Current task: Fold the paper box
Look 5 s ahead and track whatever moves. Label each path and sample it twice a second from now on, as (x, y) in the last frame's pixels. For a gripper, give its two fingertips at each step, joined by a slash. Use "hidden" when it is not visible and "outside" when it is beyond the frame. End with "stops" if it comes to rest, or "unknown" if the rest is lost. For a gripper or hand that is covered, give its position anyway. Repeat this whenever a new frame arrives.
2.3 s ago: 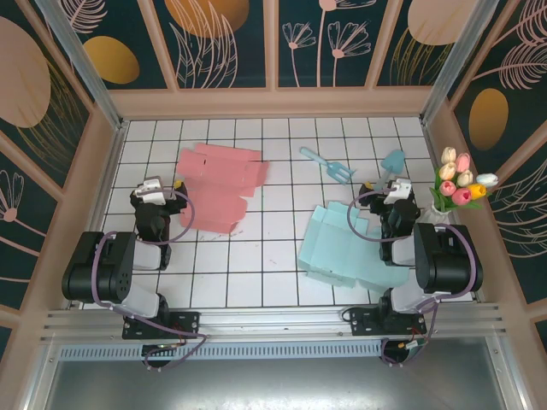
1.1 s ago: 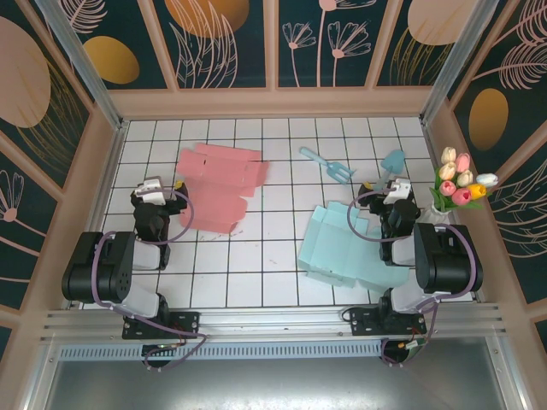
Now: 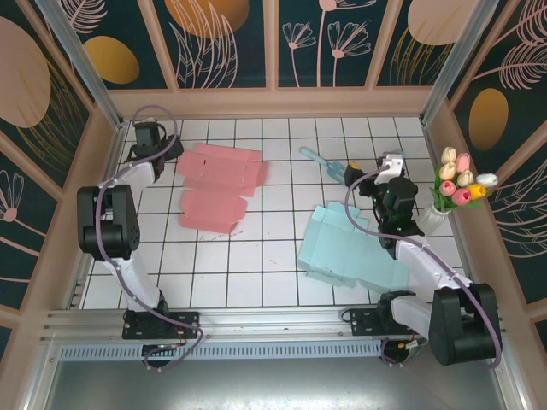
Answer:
pink paper box: (219, 186) (222, 187) (225, 187) (236, 198) (241, 197) (255, 210) (259, 216) (261, 218) (259, 217) (259, 209) (259, 205)
robot's left gripper: (148, 151)/(172, 143) (169, 162)/(188, 160) (179, 163)/(193, 161) (205, 175)/(206, 174) (199, 183)/(200, 183) (214, 194)/(215, 194) (219, 196)/(220, 197) (220, 197)/(221, 197) (216, 196)/(220, 197) (196, 182)/(202, 183) (217, 183)/(218, 183)
robot's right gripper: (353, 163)/(383, 163) (348, 165)/(377, 163) (339, 167)/(369, 162) (329, 164)/(357, 157) (272, 151)/(283, 122) (268, 169)/(265, 151) (273, 179)/(269, 167) (277, 179)/(275, 172) (276, 177)/(276, 177) (278, 167)/(278, 167) (278, 169)/(278, 169)

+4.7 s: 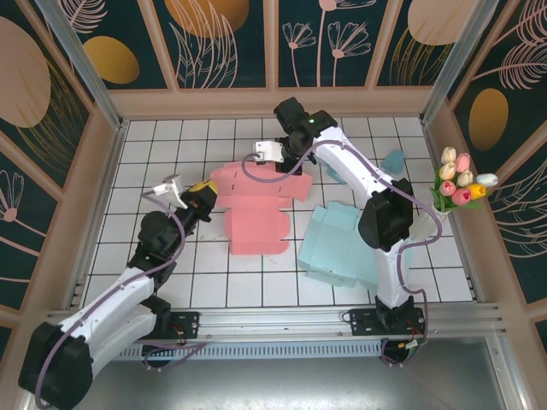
pink paper box: (259, 204) (260, 210) (261, 216) (259, 209) (256, 205) (255, 204) (254, 203) (254, 201) (256, 199) (257, 202) (260, 220)
robot's left gripper: (211, 182)/(213, 182) (215, 178)/(216, 178) (220, 169)/(221, 169) (232, 170)/(233, 170) (240, 168)/(240, 168) (217, 186)/(217, 186) (205, 196)/(205, 195) (205, 198)/(205, 198) (222, 189)/(223, 189) (212, 196)/(216, 195) (191, 205)/(198, 204)
robot's right gripper: (278, 168)/(278, 168) (277, 176)/(277, 176) (274, 173)/(274, 172) (274, 170)/(274, 170) (273, 167)/(273, 167) (273, 166)/(273, 166) (273, 167)/(273, 166) (272, 167)/(272, 167) (273, 167)/(273, 166) (274, 166)/(274, 166) (272, 182)/(272, 182)

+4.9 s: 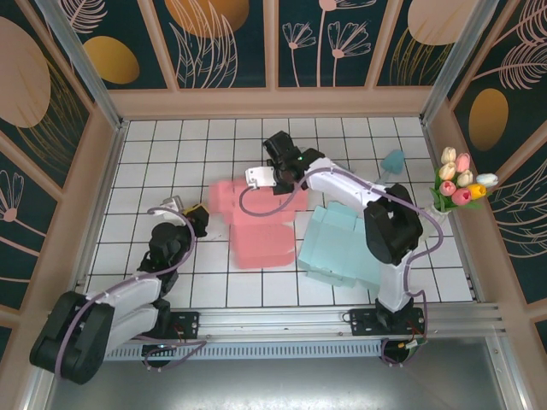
pink paper box: (261, 220) (257, 220) (262, 223) (269, 223) (272, 223) (274, 223) (276, 223) stops
light blue flat paper box: (351, 248) (359, 249) (359, 249) (359, 249) (359, 249) (360, 250) stops
robot's left gripper: (198, 206)/(203, 205) (189, 209)/(196, 207) (189, 211)/(198, 209) (199, 215)/(209, 214) (217, 221)/(226, 222) (222, 220)/(231, 222) (228, 223)/(237, 227) (232, 217)/(241, 222) (239, 216)/(247, 221) (241, 217)/(249, 220) (235, 215)/(244, 217)
robot's right gripper: (273, 179)/(273, 179) (266, 175)/(266, 175) (268, 188)/(268, 187) (273, 191)/(273, 191) (275, 192)/(275, 192) (279, 191)/(278, 191) stops

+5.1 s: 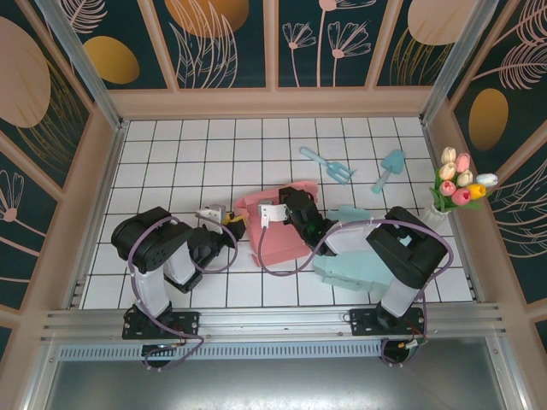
robot's left gripper: (234, 214)/(243, 217) (240, 214)/(247, 216) (235, 211)/(244, 214) (235, 209)/(244, 213) (228, 220)/(239, 225) (226, 213)/(237, 219) (239, 217)/(248, 223) (244, 217)/(252, 223) (246, 216)/(255, 222) (249, 214)/(259, 221) (251, 213)/(262, 221)

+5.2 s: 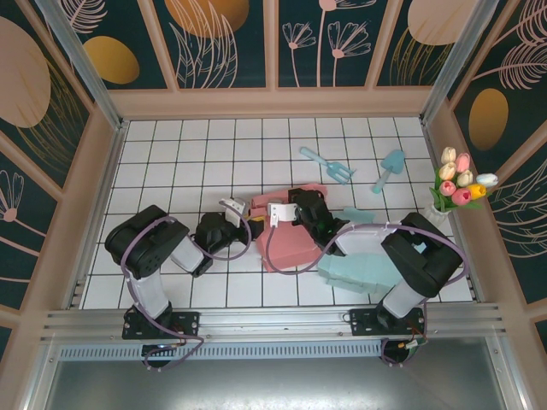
pink paper box: (288, 226) (288, 227) (288, 228) (288, 228) (287, 227) (284, 225) (282, 227) (282, 231) (282, 236) stops
robot's left gripper: (253, 211)/(264, 218) (253, 212)/(264, 218) (253, 212)/(264, 218) (255, 212)/(266, 217) (255, 208)/(266, 212) (251, 206)/(257, 207) (249, 205)/(262, 209) (245, 210)/(260, 217) (242, 217)/(257, 227) (243, 223)/(256, 231) (252, 221)/(265, 228)
robot's right gripper: (290, 192)/(290, 192) (291, 192)/(291, 192) (290, 195)/(290, 194) (291, 197)/(291, 197) (291, 198)/(291, 198) (290, 199)/(290, 199) (287, 200)/(287, 200) (285, 201)/(285, 201) (283, 203)/(283, 203) (283, 203)/(283, 203) (288, 202)/(288, 202)

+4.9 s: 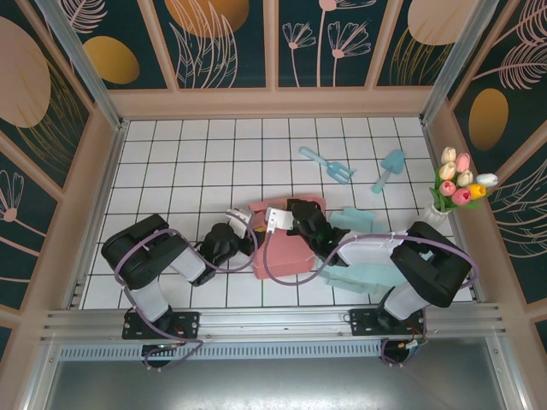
pink paper box: (285, 236) (280, 235) (275, 234) (273, 233) (272, 232) (270, 229) (264, 227) (258, 225) (268, 232) (277, 236) (279, 235)
robot's left gripper: (251, 221)/(264, 229) (252, 217)/(264, 223) (233, 209)/(248, 212) (242, 210)/(251, 212) (242, 208)/(244, 209) (240, 202)/(242, 202) (235, 201)/(252, 204) (222, 202)/(241, 205) (211, 207)/(228, 210) (222, 215)/(236, 220) (236, 218)/(247, 224)
robot's right gripper: (287, 203)/(287, 202) (288, 201)/(288, 201) (285, 199)/(285, 199) (282, 198)/(282, 198) (282, 198)/(282, 198) (281, 194)/(281, 194) (282, 194)/(282, 194) (284, 192)/(284, 192) (287, 195)/(287, 195) (285, 202)/(285, 202) (284, 201)/(284, 201)

